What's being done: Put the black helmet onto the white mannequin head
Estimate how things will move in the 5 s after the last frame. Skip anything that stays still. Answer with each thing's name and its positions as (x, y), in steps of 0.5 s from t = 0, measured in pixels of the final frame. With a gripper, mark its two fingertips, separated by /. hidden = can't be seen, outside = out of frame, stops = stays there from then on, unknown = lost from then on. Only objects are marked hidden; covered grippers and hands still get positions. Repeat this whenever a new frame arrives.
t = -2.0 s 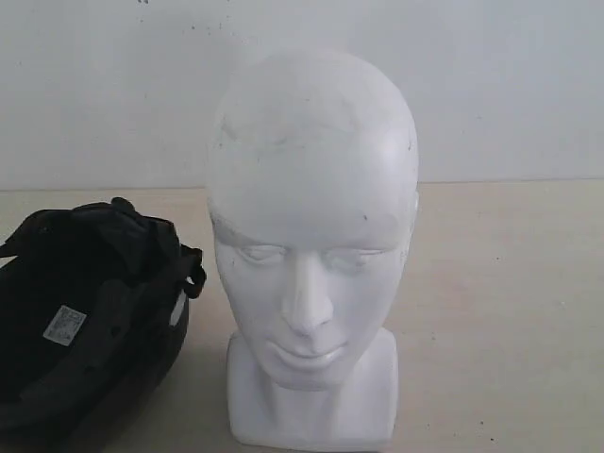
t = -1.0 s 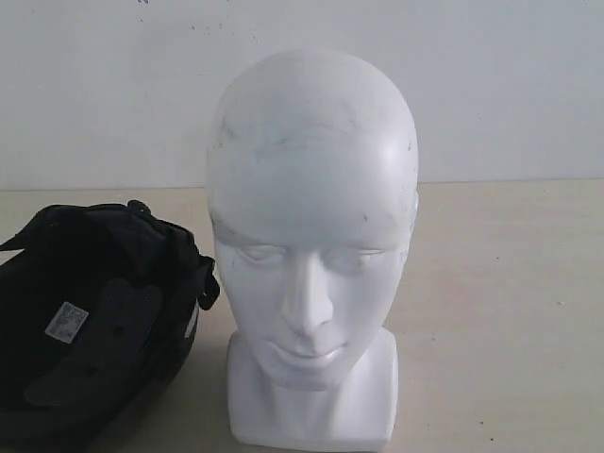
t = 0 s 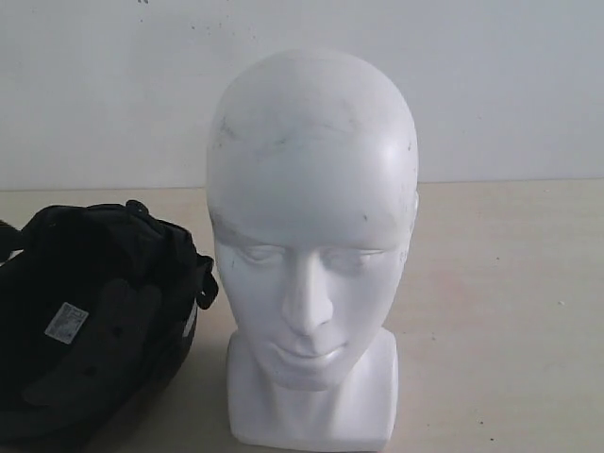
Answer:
black helmet with tinted visor: (81, 323) (76, 323) (75, 323) (75, 323) (28, 260) (5, 113) (0, 76) (5, 9) hidden (342, 2) (442, 4)
left gripper: outside (151, 335)/(99, 316) (162, 354)/(107, 324) (151, 382)/(118, 359) (80, 302)/(57, 283) (33, 127)/(9, 113) outside outside outside outside outside

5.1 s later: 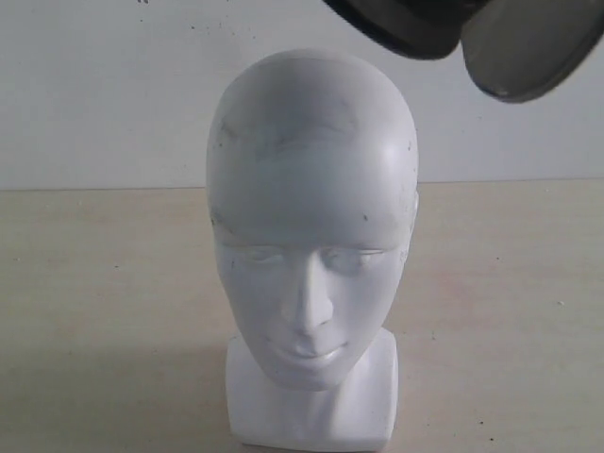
black helmet with tinted visor: (462, 5) (462, 20) (455, 35) (445, 51) (435, 68) (425, 85) (404, 90) (384, 95) (363, 102) (341, 123) (324, 164)
left gripper: outside outside outside outside outside outside outside outside outside (179, 5)/(205, 25) (188, 44)/(207, 72)

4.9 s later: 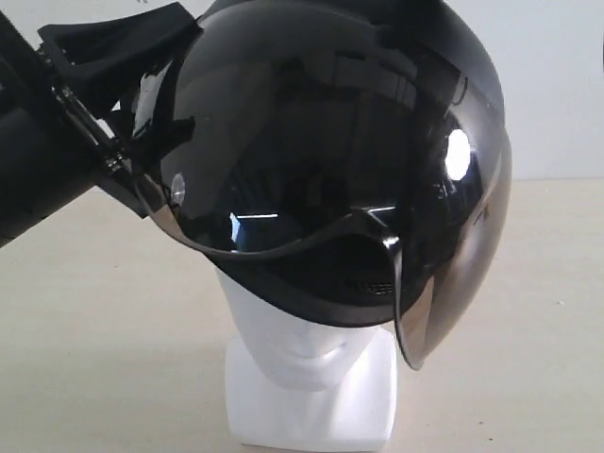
black helmet with tinted visor: (326, 160) (315, 177) (311, 184) (311, 184) (311, 184) (311, 184) (311, 184) (311, 184) (313, 184) (322, 175) (329, 163)
left gripper: (196, 24)/(215, 52) (157, 125)/(173, 153) (127, 129)/(131, 156) (103, 68)/(91, 93) (95, 29)/(72, 55) (147, 75)/(133, 105) (161, 96)/(150, 131) (154, 114)/(145, 148) (162, 108)/(153, 146) (172, 140)/(163, 176) (176, 187)/(168, 216)

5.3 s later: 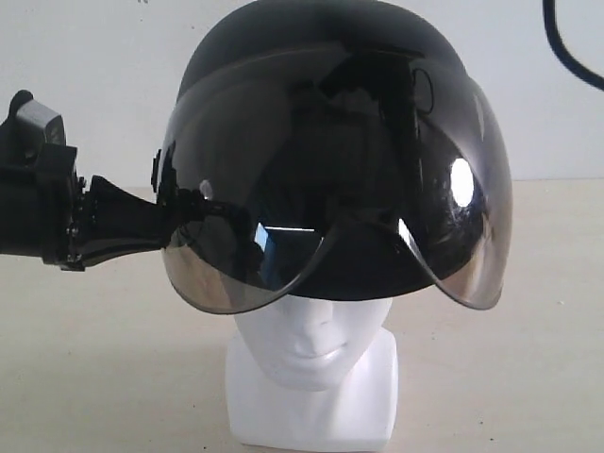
black helmet with tinted visor: (334, 156) (326, 156) (324, 157) (324, 157) (324, 157) (324, 157) (324, 157) (324, 157) (321, 168) (318, 187) (317, 191)
left gripper: (179, 215)/(172, 241) (172, 218)/(165, 246) (168, 200)/(160, 238) (153, 196)/(146, 230) (130, 119)/(127, 143) outside outside (278, 5)/(264, 5) (278, 4)/(263, 4) (278, 3)/(260, 3) outside
right gripper: outside outside outside outside outside outside (330, 0)/(333, 5) (322, 5)/(327, 17) (327, 56)/(335, 78) (344, 137)/(356, 166) outside

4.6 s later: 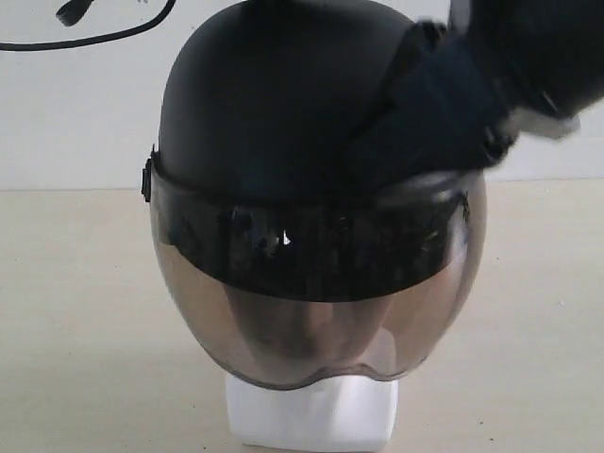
left gripper: (278, 3)/(260, 3) outside outside (92, 255)/(92, 271) (87, 284)/(87, 300) stops
right gripper: (347, 153)/(361, 184) outside outside (592, 330)/(588, 353) (589, 335)/(585, 359) outside outside outside outside outside outside

